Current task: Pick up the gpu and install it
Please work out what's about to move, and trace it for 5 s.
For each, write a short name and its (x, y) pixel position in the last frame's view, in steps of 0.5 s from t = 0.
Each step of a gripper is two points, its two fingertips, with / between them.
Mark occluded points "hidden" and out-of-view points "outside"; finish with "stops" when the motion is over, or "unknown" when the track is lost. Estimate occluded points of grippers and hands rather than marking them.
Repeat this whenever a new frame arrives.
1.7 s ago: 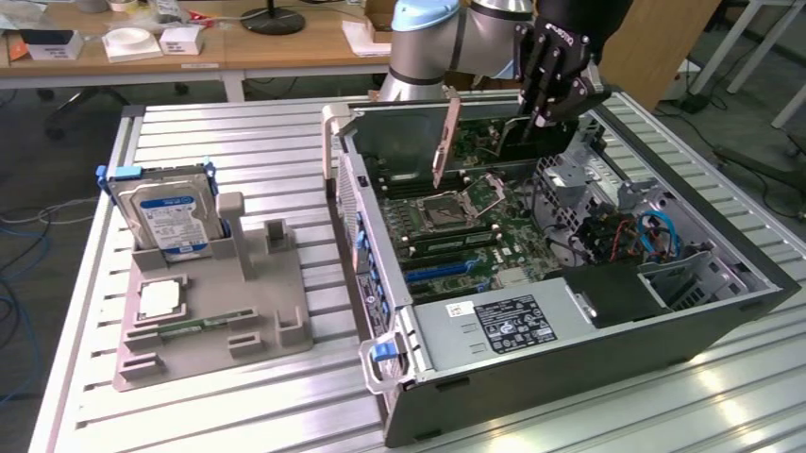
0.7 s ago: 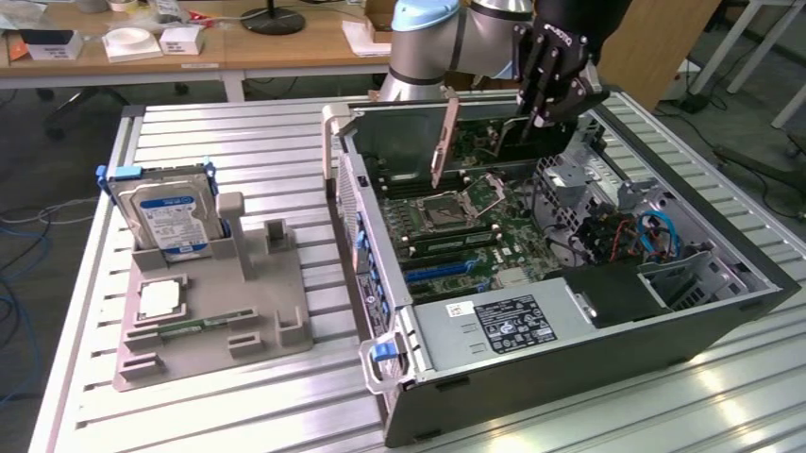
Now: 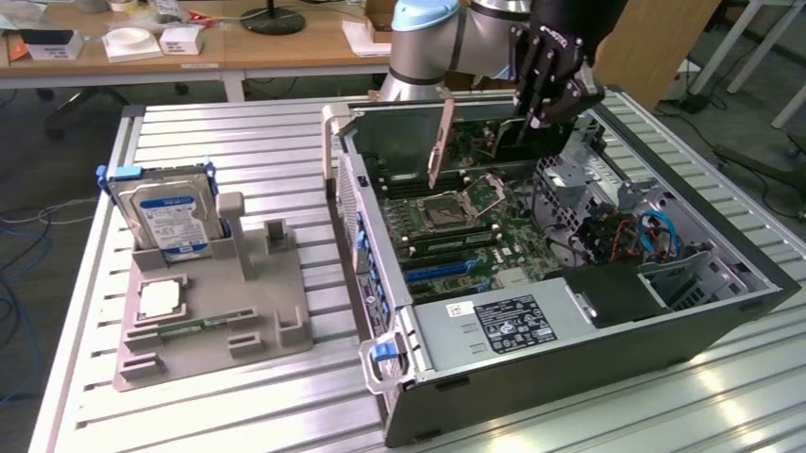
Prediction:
graphics card: (499, 142) (496, 143) (494, 144) (493, 147) (491, 149) (490, 151) (490, 151) (485, 154) (480, 156) (478, 160) (476, 164)
gripper: (516, 135)/(523, 144) (514, 135)/(521, 145) (513, 138)/(519, 148) (510, 142)/(516, 152) (509, 143)/(515, 153) (509, 144)/(515, 153) (509, 143)/(515, 153) (506, 145)/(512, 154) (499, 147)/(505, 157) (495, 152)/(501, 162) (493, 158)/(499, 168)

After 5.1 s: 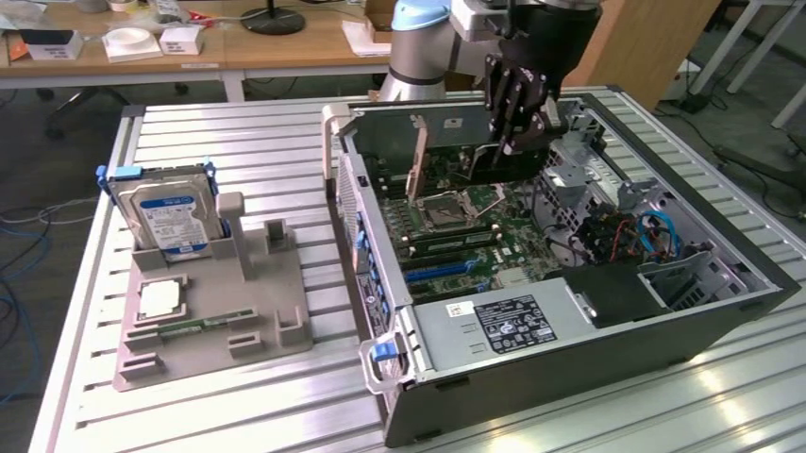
graphics card: (476, 165) (474, 168) (473, 171) (471, 174) (470, 177) (466, 182) (464, 186) (462, 189) (461, 193) (460, 197) (459, 200)
gripper: (493, 159)/(498, 169) (490, 160)/(495, 170) (489, 162)/(495, 172) (488, 166)/(494, 175) (487, 171)/(492, 181) (484, 175)/(490, 185) (481, 178)/(486, 188) (479, 182)/(484, 192) (478, 187)/(483, 197) (476, 191)/(481, 200) (475, 193)/(480, 203)

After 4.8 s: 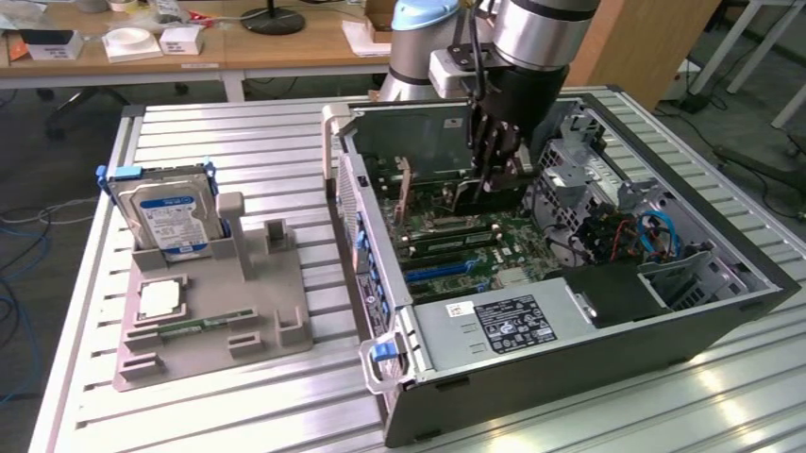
graphics card: (460, 199) (459, 203) (458, 207) (457, 211) (456, 215) (454, 221) (451, 229) (449, 236) stops
gripper: (476, 192)/(481, 202) (474, 195)/(479, 205) (474, 198)/(479, 208) (475, 203)/(480, 213) (472, 209)/(477, 219) (467, 215)/(472, 226) (466, 224)/(471, 234) (465, 230)/(470, 240) (464, 233)/(468, 243) stops

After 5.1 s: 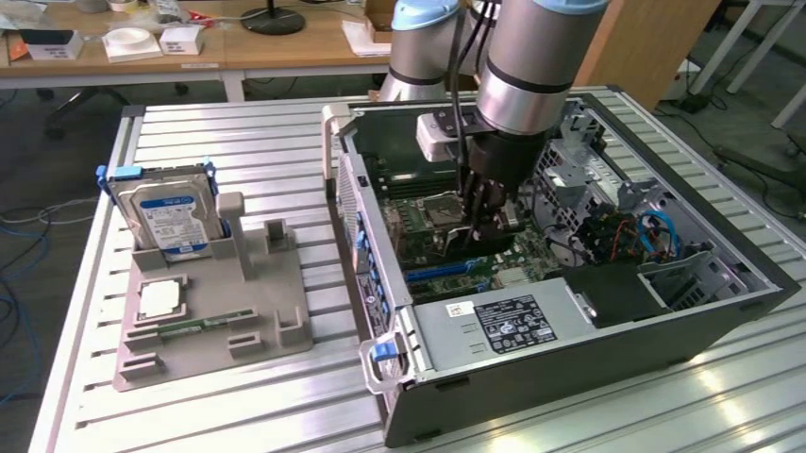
graphics card: (450, 242) (448, 244) (446, 246) (445, 249) (443, 250) (441, 251) (440, 252) stops
gripper: (466, 237)/(471, 248) (465, 241)/(470, 251) (463, 243)/(467, 253) (460, 244)/(464, 254) (458, 245)/(462, 255) (457, 246)/(461, 256) (456, 247)/(460, 257) stops

